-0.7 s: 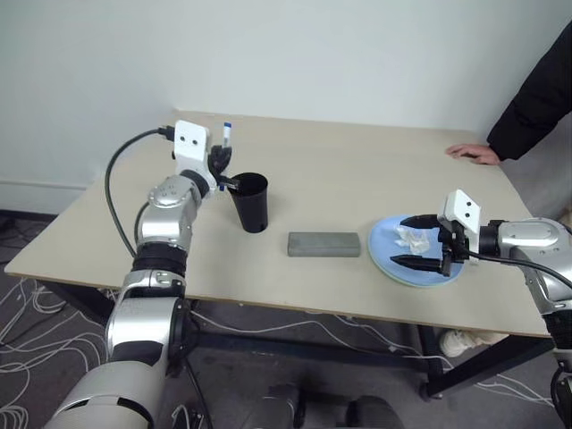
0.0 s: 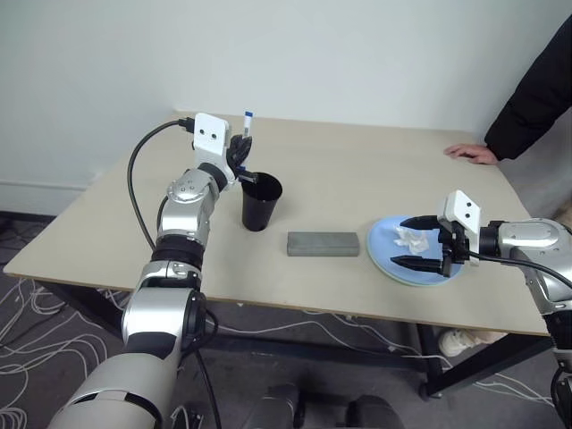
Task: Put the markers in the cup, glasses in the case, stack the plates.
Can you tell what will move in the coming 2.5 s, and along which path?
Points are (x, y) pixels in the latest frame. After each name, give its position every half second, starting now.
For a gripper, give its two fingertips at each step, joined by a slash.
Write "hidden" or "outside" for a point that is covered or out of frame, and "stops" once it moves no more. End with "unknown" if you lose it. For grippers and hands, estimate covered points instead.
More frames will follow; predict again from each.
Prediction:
white marker with blue ends: (245, 147) (221, 149) (223, 136) (245, 142) (251, 172) (254, 178)
black cup: (260, 200) (248, 200) stops
left gripper: (240, 135)/(251, 137) (215, 137)/(227, 139) (217, 124)/(229, 126) (240, 126)/(252, 129) (243, 154)/(263, 156) (243, 166)/(273, 163)

